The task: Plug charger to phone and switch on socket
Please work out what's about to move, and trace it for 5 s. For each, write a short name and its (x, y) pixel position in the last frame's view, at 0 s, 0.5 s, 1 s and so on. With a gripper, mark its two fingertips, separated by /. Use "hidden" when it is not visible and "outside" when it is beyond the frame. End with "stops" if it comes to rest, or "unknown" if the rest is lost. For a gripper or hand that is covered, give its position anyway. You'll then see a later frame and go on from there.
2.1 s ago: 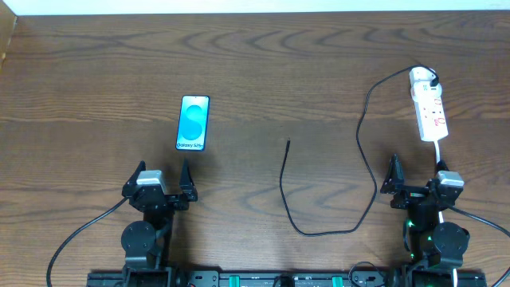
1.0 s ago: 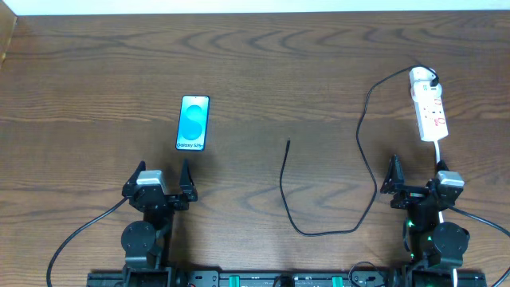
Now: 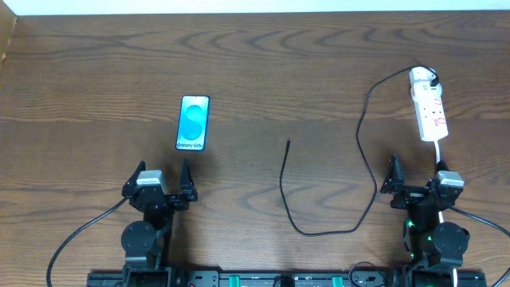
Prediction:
robot's left gripper: (147, 163)/(186, 161) (147, 163)/(186, 161) (147, 163)/(186, 161) (147, 163)/(186, 161) (147, 163)/(186, 161) (145, 163)/(184, 161) (125, 134)/(171, 131) (132, 97)/(176, 94) (160, 110)/(190, 107) (158, 113)/(197, 110) (166, 120)/(202, 118)

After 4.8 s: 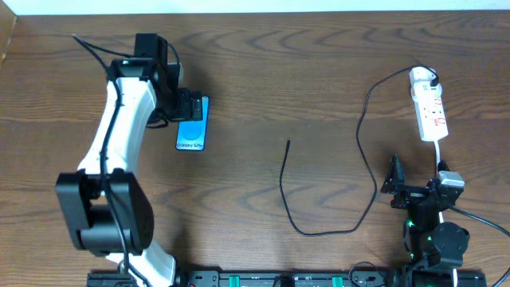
robot's left gripper: (163, 118)/(200, 115) (169, 120)/(204, 119) (172, 119)/(206, 118) (175, 120)/(208, 119) (176, 117)/(209, 117) (180, 117)/(213, 117) (178, 120)/(211, 120) (178, 122)/(211, 123) stops

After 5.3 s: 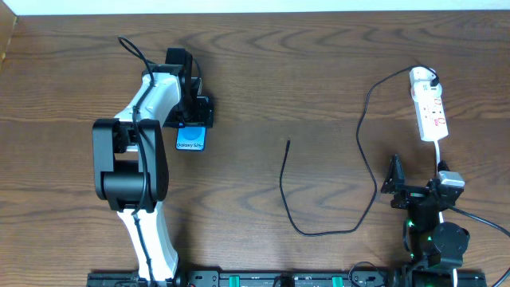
blue-screen smartphone: (193, 123) (193, 123) (193, 123) (193, 123) (193, 123) (193, 123) (195, 122) (200, 121) (204, 120) (232, 97) (250, 82)
robot's left gripper: (179, 124)/(209, 125) (180, 125)/(207, 125) (181, 125)/(206, 125) (182, 125)/(206, 125) (182, 125)/(206, 125) (182, 124)/(206, 125) (180, 120)/(204, 121) (178, 122)/(203, 123) (182, 125)/(207, 126) (226, 101)/(244, 95) (248, 90)/(255, 66)

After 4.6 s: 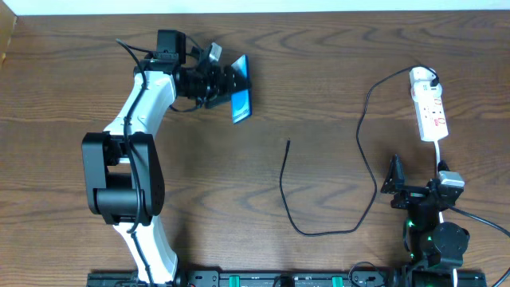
blue-screen smartphone: (241, 89) (252, 80) stops
robot's left gripper: (234, 94)/(250, 84) (250, 90)/(255, 64) (254, 92)/(256, 63) (254, 92)/(255, 63) (254, 92)/(255, 63) (254, 92)/(255, 63) (254, 92)/(255, 63) (254, 92)/(255, 63) (254, 92)/(255, 63) (254, 90)/(255, 61) (253, 88)/(255, 59)
robot's right gripper: (395, 157)/(438, 163) (395, 157)/(438, 163) (395, 157)/(438, 163) (395, 157)/(438, 163) (395, 157)/(438, 163) (395, 157)/(438, 163) (395, 157)/(438, 163) (395, 157)/(438, 163) (397, 156)/(440, 162) (406, 146)/(452, 152) (386, 93)/(427, 93)

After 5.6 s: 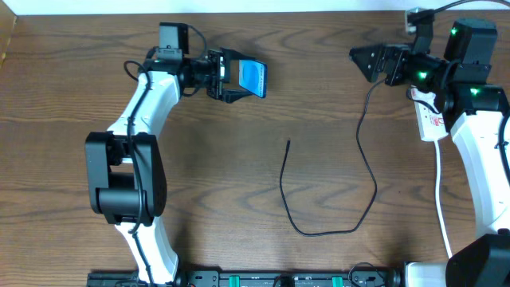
blue-screen smartphone: (252, 78) (258, 80) (262, 77) (268, 75) (280, 76) (285, 78) (287, 79) (287, 79) (294, 76) (305, 70) (341, 58)
robot's left gripper: (253, 89)/(255, 60) (258, 92)/(262, 65) (257, 86)/(262, 58) (263, 85)/(270, 57) (278, 89)/(283, 60) (280, 90)/(284, 60) (282, 91)/(286, 61) (283, 91)/(287, 62) (282, 91)/(287, 61) (283, 96)/(289, 60) (278, 81)/(288, 44)
robot's right gripper: (351, 52)/(378, 52) (332, 54)/(355, 53) (292, 78)/(314, 78) (280, 84)/(301, 82) (281, 83)/(303, 81) (283, 84)/(297, 82) (286, 84)/(294, 83) (285, 83)/(290, 83) (288, 83)/(288, 83) (294, 81)/(294, 81) (345, 62)/(345, 62)

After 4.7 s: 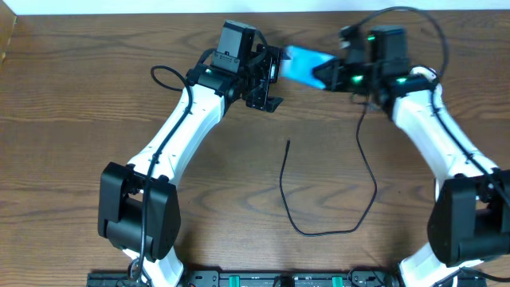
blue-screen smartphone: (310, 68) (331, 53) (307, 38) (298, 40) (290, 43) (282, 45) (254, 48) (231, 55) (222, 63) stops
robot's left gripper: (282, 95)/(289, 58) (269, 67)/(283, 31) (269, 56)/(278, 18) (268, 52)/(271, 19) (265, 38)/(266, 31) (264, 37)/(264, 35) (237, 35)/(237, 34) (221, 38)/(222, 37) (219, 41)/(220, 40) stops
robot's right gripper: (321, 70)/(321, 70) (340, 54)/(340, 54) (313, 43)/(313, 43) (290, 41)/(290, 41) (288, 46)/(288, 46) (289, 33)/(287, 59) (338, 20)/(334, 52) (320, 47)/(331, 77) (276, 110)/(309, 125) (273, 133)/(306, 143) (271, 147)/(300, 156)

